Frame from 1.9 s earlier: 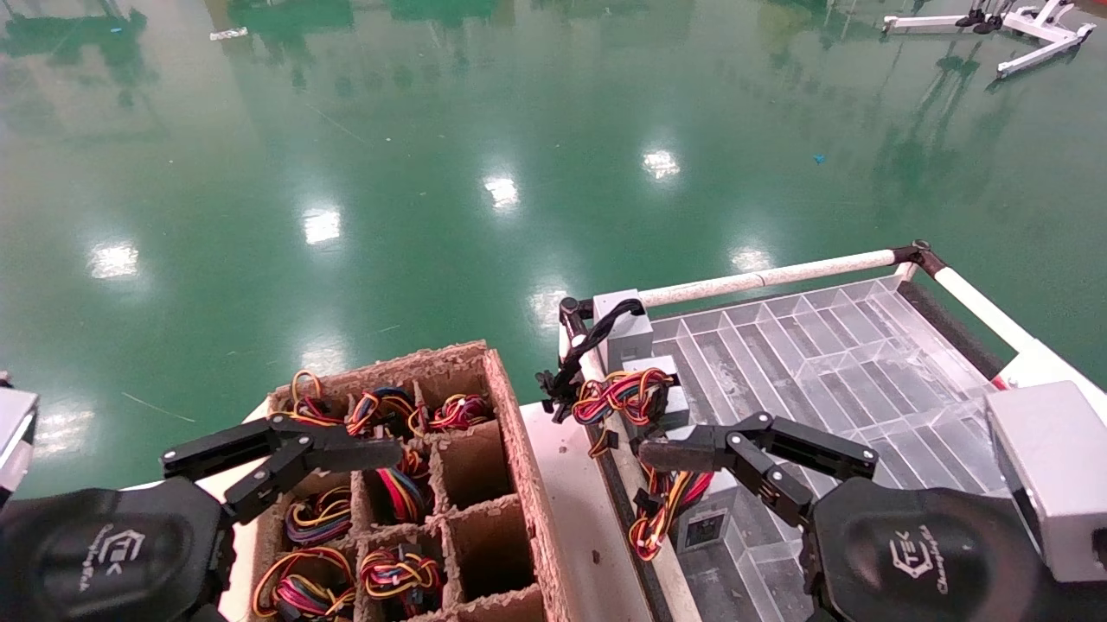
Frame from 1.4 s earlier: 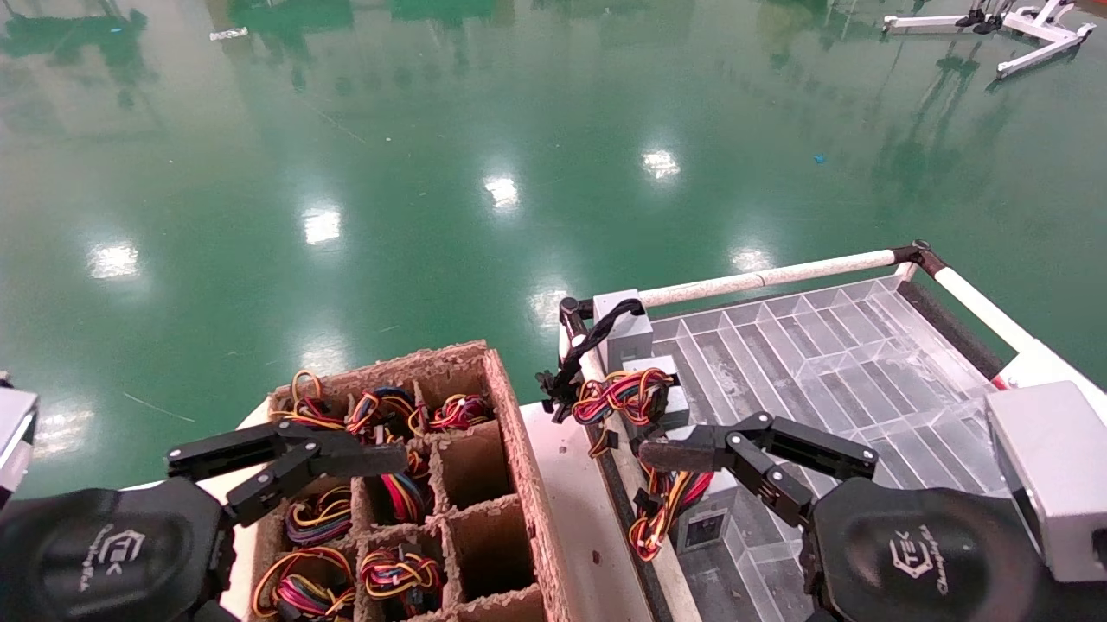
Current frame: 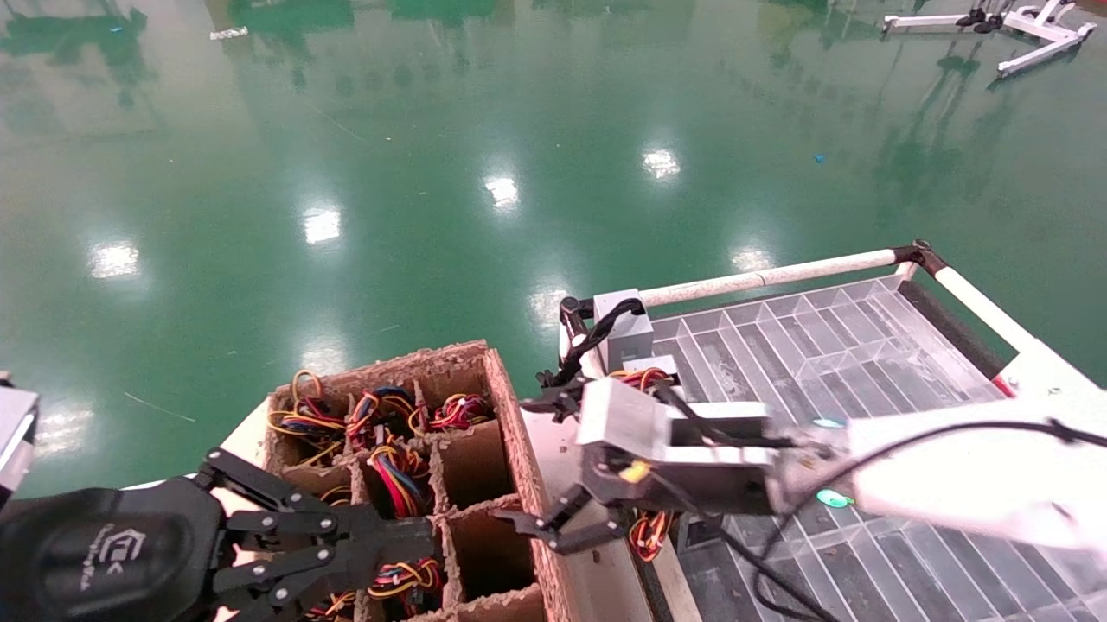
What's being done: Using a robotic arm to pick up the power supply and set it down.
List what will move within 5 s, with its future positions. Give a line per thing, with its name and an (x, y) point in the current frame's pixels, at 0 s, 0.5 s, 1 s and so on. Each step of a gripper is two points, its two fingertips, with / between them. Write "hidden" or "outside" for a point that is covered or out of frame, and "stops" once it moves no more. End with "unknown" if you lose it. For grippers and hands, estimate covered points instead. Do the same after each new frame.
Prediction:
grey power supply with coloured cables: (465, 432) (465, 432) (465, 432) (465, 432) (462, 429) (489, 394) (571, 316) (652, 238) (737, 271) (816, 372) (840, 439)
robot's left gripper: (430, 544)/(430, 527) (430, 541)/(430, 531) (430, 541)/(430, 531) (429, 556)/(429, 516) (418, 601)/(418, 482) outside/(402, 458) outside/(397, 452) stops
robot's right gripper: (518, 509)/(536, 424) (483, 484)/(489, 406) (468, 450)/(472, 391) (461, 436)/(464, 407) (459, 420)/(460, 413) (453, 384)/(454, 380) (464, 286)/(466, 282) (579, 136)/(581, 132) (799, 130)/(802, 126) (881, 231)/(883, 226) (914, 331)/(916, 326)

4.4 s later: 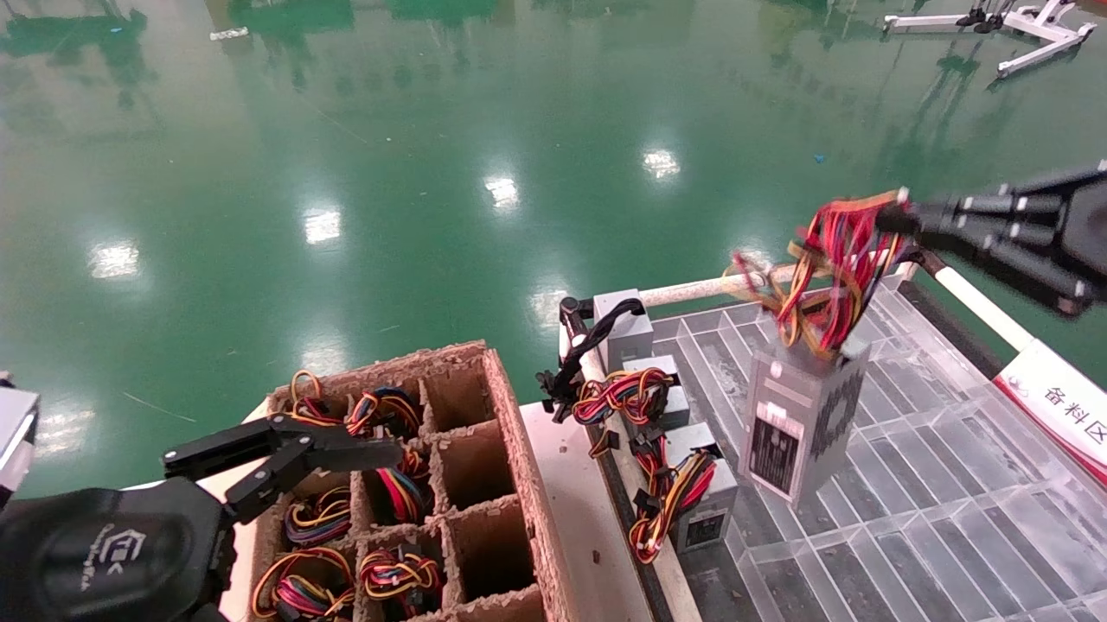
grey power supply with coloured cables: (813, 363) (837, 430) (836, 491) (776, 532) (748, 569) (737, 605) (737, 610) (729, 594) (729, 573) (737, 576) (738, 589)
robot's right gripper: (876, 217)/(878, 213) (912, 319)/(913, 315) (895, 392)/(895, 387) (841, 454)/(841, 449) (800, 523)/(798, 517) (793, 574)/(790, 568) (788, 577)/(785, 571) (776, 549)/(774, 543) (779, 528)/(777, 523) (785, 521)/(783, 514) (780, 522)/(772, 487)

